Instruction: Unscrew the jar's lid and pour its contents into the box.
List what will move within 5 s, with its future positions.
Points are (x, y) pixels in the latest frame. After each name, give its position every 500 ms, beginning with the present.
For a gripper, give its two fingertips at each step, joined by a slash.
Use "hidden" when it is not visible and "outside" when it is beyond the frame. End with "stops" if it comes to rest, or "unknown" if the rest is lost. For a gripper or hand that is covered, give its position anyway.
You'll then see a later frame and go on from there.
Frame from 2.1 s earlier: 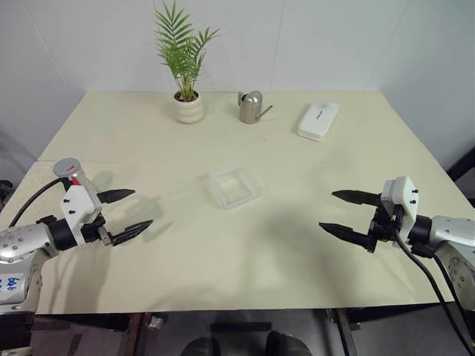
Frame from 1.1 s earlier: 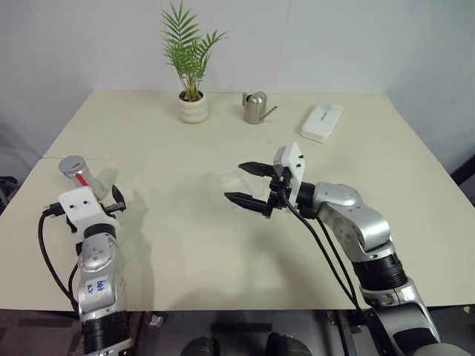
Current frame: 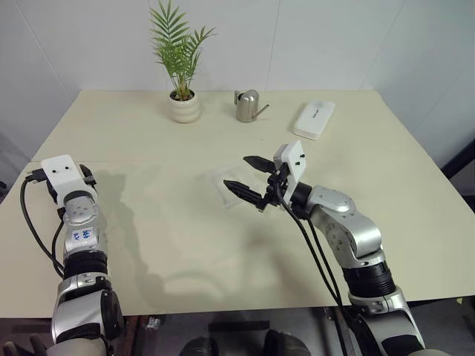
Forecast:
silver jar with red stripe: hidden hidden (178, 175) (203, 187) (204, 190) (205, 195) (202, 194) (202, 191) (207, 189) stops
gray lid with red arrow: hidden hidden (171, 155) (199, 168) (200, 171) (201, 177) (199, 175) (199, 170) (204, 166) (206, 164) (203, 163)
left gripper: (80, 164)/(47, 172) (131, 167)/(110, 163) (198, 169)/(182, 154) (221, 189)/(210, 170) (224, 192)/(214, 173) (227, 202)/(222, 178) (224, 200)/(219, 177) (225, 193)/(220, 173) (231, 189)/(224, 171) (233, 187)/(226, 168) (231, 186)/(226, 166)
right gripper: (223, 181)/(243, 158) (215, 173)/(235, 147) (206, 165)/(225, 135) (180, 175)/(201, 148) (186, 180)/(197, 158) (193, 191)/(196, 161) (206, 183)/(206, 149) (205, 180)/(208, 144) (186, 178)/(195, 143) (206, 173)/(211, 140) (246, 161)/(252, 134)

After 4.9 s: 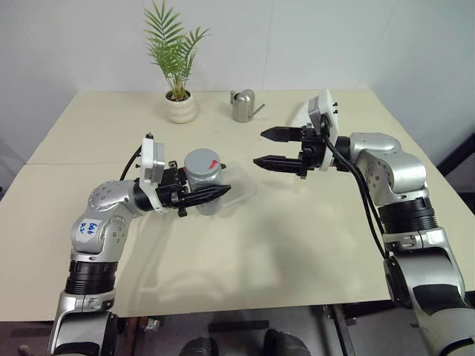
silver jar with red stripe: (206, 185) (207, 186) (209, 188) (206, 188) (206, 188) (207, 190) (209, 191) (207, 191) (205, 193) (204, 195) (204, 198)
gray lid with red arrow: (203, 162) (204, 164) (204, 167) (202, 165) (201, 167) (203, 168) (205, 169) (203, 169) (202, 172) (200, 175) (201, 177)
left gripper: (231, 186)/(226, 165) (233, 188)/(226, 167) (233, 190)/(228, 170) (230, 188)/(223, 169) (230, 191)/(225, 171) (232, 191)/(226, 171) (234, 193)/(227, 173) (232, 193)/(226, 174) (230, 195)/(224, 176) (228, 198)/(223, 178) (228, 200)/(223, 180)
right gripper: (253, 160)/(260, 133) (216, 169)/(222, 139) (187, 184)/(192, 149) (197, 175)/(201, 140) (252, 153)/(255, 124) (191, 182)/(197, 148) (190, 184)/(197, 152) (197, 181)/(203, 150) (208, 178)/(213, 147) (219, 174)/(224, 144) (204, 179)/(208, 150)

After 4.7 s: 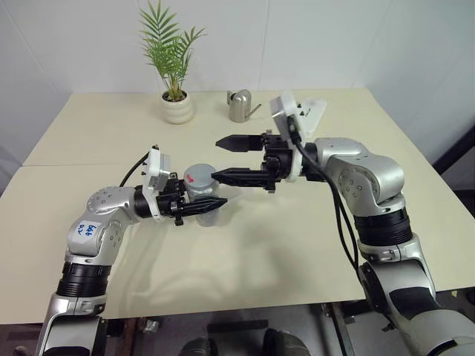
silver jar with red stripe: (204, 197) (204, 198) (204, 198) (200, 193) (194, 185) (193, 166) (198, 140) (221, 132) (222, 130) (177, 133) (116, 168)
gray lid with red arrow: (200, 177) (201, 177) (203, 161) (260, 161) (329, 202) (336, 205) (341, 207) hidden hidden hidden hidden
left gripper: (228, 200)/(223, 180) (228, 200)/(223, 181) (228, 200)/(223, 181) (223, 195)/(217, 177) (217, 186)/(210, 169) (213, 168)/(204, 152) (213, 142)/(207, 125) (229, 136)/(238, 125) (230, 135)/(243, 127) (191, 133)/(178, 124) (130, 160)/(103, 157)
right gripper: (211, 175)/(215, 144) (199, 181)/(204, 154) (193, 168)/(198, 147) (250, 162)/(261, 150) (315, 203)/(338, 195) (292, 199)/(306, 178) (279, 199)/(290, 172) (280, 199)/(294, 175) (278, 198)/(293, 175) (279, 202)/(293, 177) (278, 204)/(291, 177)

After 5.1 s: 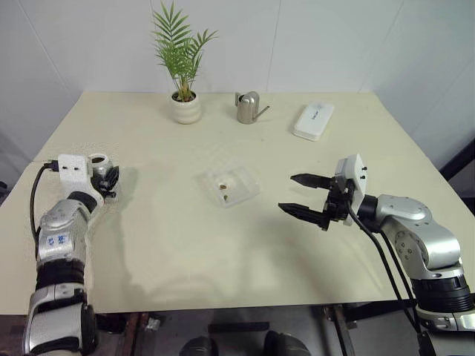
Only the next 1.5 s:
silver jar with red stripe: (104, 177) (104, 186) (102, 189) (108, 189)
left gripper: (117, 166)/(89, 165) (124, 177)/(94, 176) (108, 213)/(74, 205) (161, 210)/(140, 178)
right gripper: (278, 205)/(290, 177) (276, 205)/(288, 177) (273, 208)/(284, 180) (294, 219)/(303, 187)

